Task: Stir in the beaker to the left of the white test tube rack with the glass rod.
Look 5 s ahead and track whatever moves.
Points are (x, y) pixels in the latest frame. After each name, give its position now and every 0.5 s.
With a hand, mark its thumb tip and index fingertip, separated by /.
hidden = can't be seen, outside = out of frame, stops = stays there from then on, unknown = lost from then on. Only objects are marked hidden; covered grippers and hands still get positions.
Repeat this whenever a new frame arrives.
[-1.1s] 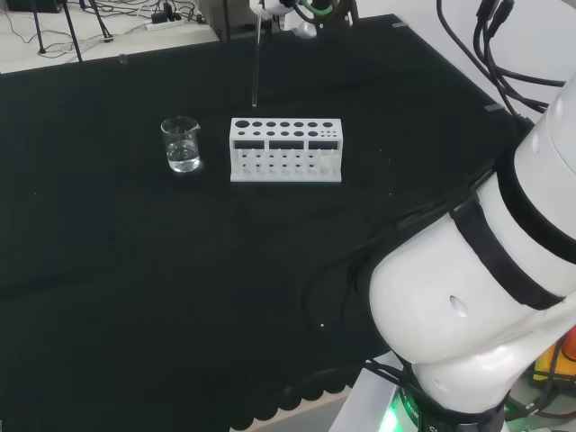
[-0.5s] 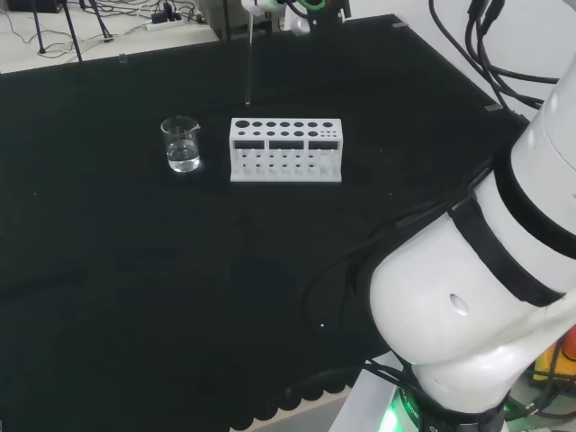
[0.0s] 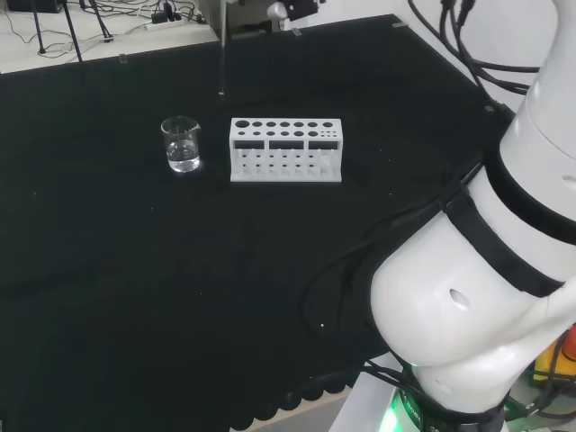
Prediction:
glass rod: (223, 40) (185, 47) (171, 61) (169, 72) (175, 86) (180, 102) (188, 106) (171, 111) (175, 105) (188, 107) (179, 108)
five-fingered robot hand: outside (184, 0)/(184, 4) (167, 3)/(166, 14) (164, 11)/(164, 23) (174, 23)/(170, 36) (181, 40)/(176, 54) (187, 43)/(183, 58) (169, 49)/(165, 64) (174, 42)/(169, 57) (189, 44)/(185, 59) (179, 45)/(174, 60)

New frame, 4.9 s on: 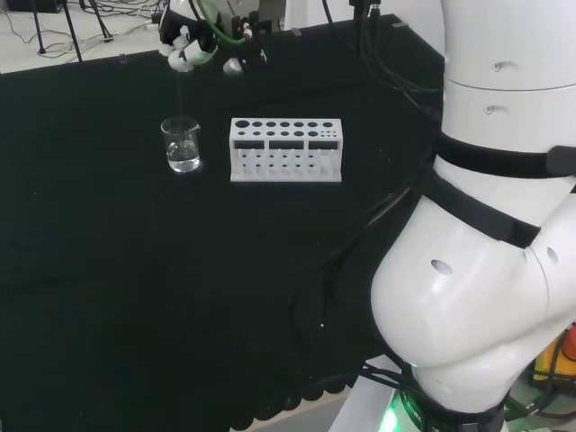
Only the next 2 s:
glass rod: (179, 109) (178, 104) (175, 104) (169, 106) (165, 107)
five-fingered robot hand: (179, 46)/(175, 61) (178, 42)/(173, 57) (174, 42)/(169, 56) (168, 44)/(163, 59) (163, 45)/(158, 60)

